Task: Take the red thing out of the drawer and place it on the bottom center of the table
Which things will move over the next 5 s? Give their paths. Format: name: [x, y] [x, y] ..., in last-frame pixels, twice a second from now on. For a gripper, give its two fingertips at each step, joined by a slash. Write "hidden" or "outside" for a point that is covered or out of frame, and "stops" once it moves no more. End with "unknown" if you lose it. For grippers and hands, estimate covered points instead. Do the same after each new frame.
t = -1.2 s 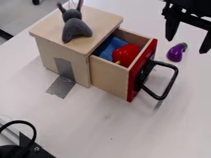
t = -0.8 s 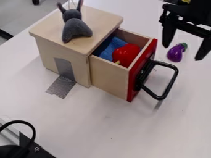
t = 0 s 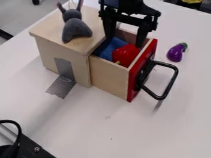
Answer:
red bell pepper: [126, 56] [124, 56] [123, 58] [125, 58] [127, 57] [127, 57] [125, 57] [123, 57] [123, 57] [124, 54] [116, 59]
wooden drawer with red front: [125, 64] [126, 65] [127, 65] [127, 65] [127, 65] [127, 65] [127, 65] [129, 65] stops
black robot gripper: [109, 40]/[138, 47] [106, 51]/[133, 59] [107, 58]/[131, 67] [116, 52]/[133, 58] [131, 40]/[136, 42] [118, 44]/[135, 50] [108, 51]/[132, 62] [104, 59]/[130, 69] [104, 61]/[130, 70] [106, 60]/[131, 69] [98, 65]/[124, 75]

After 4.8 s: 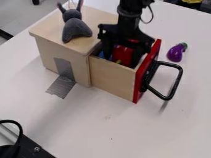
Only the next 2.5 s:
red bell pepper: [125, 52] [104, 69] [82, 85] [74, 112] [79, 121] [82, 124]
black robot gripper: [107, 59]/[133, 68] [85, 74]/[112, 85] [62, 90]/[91, 103] [54, 116]/[81, 130] [58, 122]/[86, 137] [57, 101]/[89, 115]

